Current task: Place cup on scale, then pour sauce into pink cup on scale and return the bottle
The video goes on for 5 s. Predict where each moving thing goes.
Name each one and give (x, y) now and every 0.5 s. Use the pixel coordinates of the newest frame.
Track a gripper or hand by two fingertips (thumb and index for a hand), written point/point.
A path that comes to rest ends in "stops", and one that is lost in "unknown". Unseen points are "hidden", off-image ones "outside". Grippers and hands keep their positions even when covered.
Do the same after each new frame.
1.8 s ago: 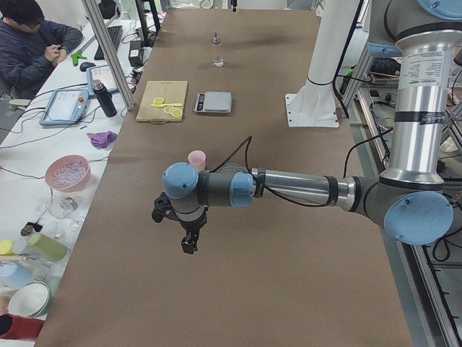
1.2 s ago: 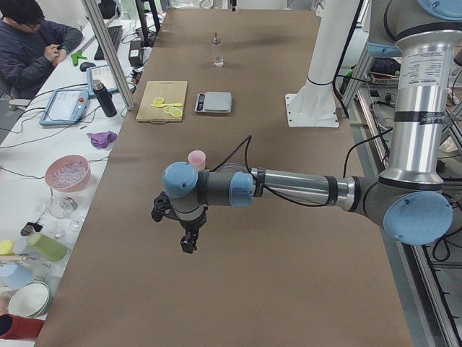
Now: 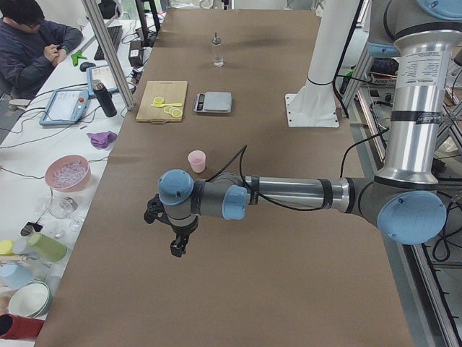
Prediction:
pink cup: (197, 161) hidden hidden hidden hidden (197, 161) (197, 151) (197, 141) (198, 130) (213, 97) (214, 93)
left gripper: (178, 255)/(186, 234) (169, 229)/(178, 211) (160, 203)/(169, 187) (163, 185)/(172, 172) (176, 176)/(185, 164) (188, 167)/(198, 156) (190, 156)/(199, 146) (191, 145)/(199, 136) (193, 133)/(200, 125) (210, 99)/(214, 92) (213, 95)/(215, 88)

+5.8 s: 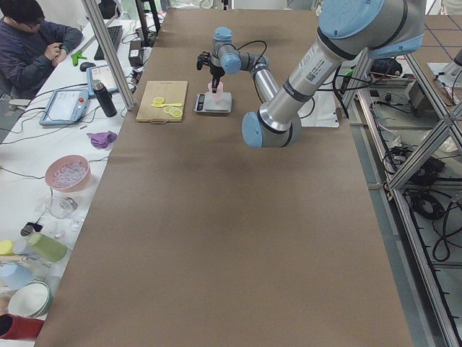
left gripper: (214, 93)/(217, 86) (213, 93)/(216, 87) (212, 94)/(215, 87) (210, 95)/(216, 86) (199, 93)/(205, 83) (173, 120)/(185, 109) (151, 152)/(169, 139) (152, 187)/(171, 170) (153, 222)/(173, 201) (153, 230)/(174, 208) (154, 230)/(175, 208)
right gripper: (224, 9)/(227, 9) (224, 9)/(227, 9) (224, 9)/(227, 9) (224, 9)/(227, 9) (223, 9)/(225, 9) (219, 9)/(223, 11) (216, 9)/(222, 14) (218, 13)/(226, 17) (220, 16)/(229, 20) (219, 23)/(229, 27) (217, 32)/(228, 36)

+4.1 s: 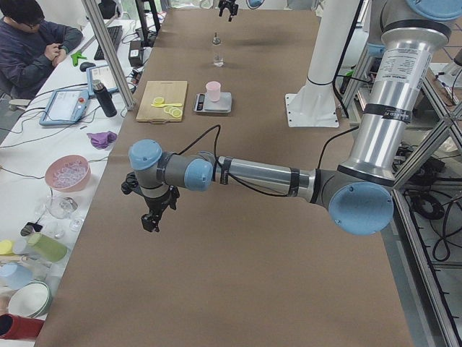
right gripper: (220, 17)/(230, 21) (218, 25)/(229, 29) (216, 34)/(228, 38) (214, 40)/(227, 45) (212, 46)/(225, 50) (211, 50)/(223, 54) (210, 51)/(222, 56) stops

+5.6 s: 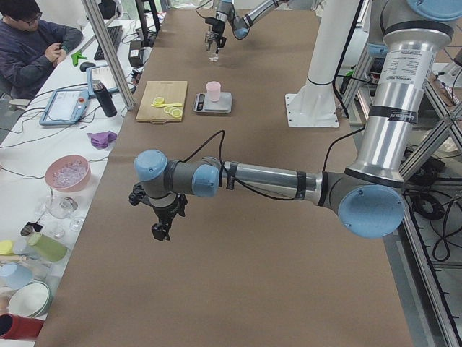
clear glass sauce bottle: (212, 47) (208, 42) (209, 42) (212, 45) (215, 48) (218, 52) (221, 56) (224, 58) (222, 61) (220, 63) (218, 66)
left gripper: (164, 240)/(183, 216) (172, 250)/(190, 225) (178, 256)/(194, 230) (181, 259)/(196, 233) (185, 262)/(199, 236) (189, 266)/(202, 239) (192, 269)/(204, 242) (195, 271)/(206, 244) (196, 272)/(207, 246) stops
right gripper: (207, 50)/(217, 54) (205, 45)/(214, 49) (206, 45)/(215, 49) (209, 46)/(218, 51) (212, 48)/(221, 54) (214, 52)/(224, 58) (217, 55)/(226, 61) (220, 58)/(228, 63) (218, 62)/(226, 67) (215, 66)/(224, 71) (213, 71)/(221, 76)
hand (person's right) on the left: (60, 44)/(61, 50) (60, 46)/(62, 51) (61, 46)/(62, 52) (60, 46)/(62, 52) (60, 46)/(61, 52) (48, 51)/(52, 55) (28, 67)/(31, 70) (8, 91)/(6, 95) (6, 98)/(6, 103) (8, 101)/(9, 108) (10, 105)/(12, 113)
hand (person's left) on the right: (58, 53)/(53, 62) (58, 54)/(53, 63) (58, 54)/(53, 63) (58, 54)/(53, 63) (58, 54)/(53, 63) (46, 35)/(39, 41) (38, 13)/(32, 17) (45, 3)/(39, 2) (43, 2)/(38, 0) (41, 4)/(36, 0) (39, 5)/(34, 1)

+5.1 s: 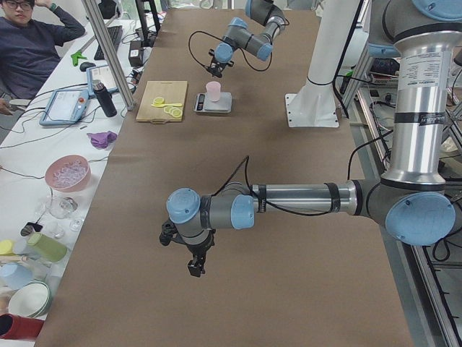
clear glass sauce bottle: (217, 67) (218, 66) (219, 65) (219, 64) (219, 63) (218, 62) (216, 61) (215, 58) (215, 55) (214, 52) (215, 51)
right gripper: (212, 72)/(220, 77) (213, 71)/(221, 75) (214, 69)/(222, 74) (214, 69)/(223, 73) (214, 68)/(222, 73) (213, 68)/(222, 72) (211, 67)/(220, 71) (210, 62)/(219, 67) (211, 56)/(220, 61) (210, 53)/(220, 59) (211, 52)/(221, 57)

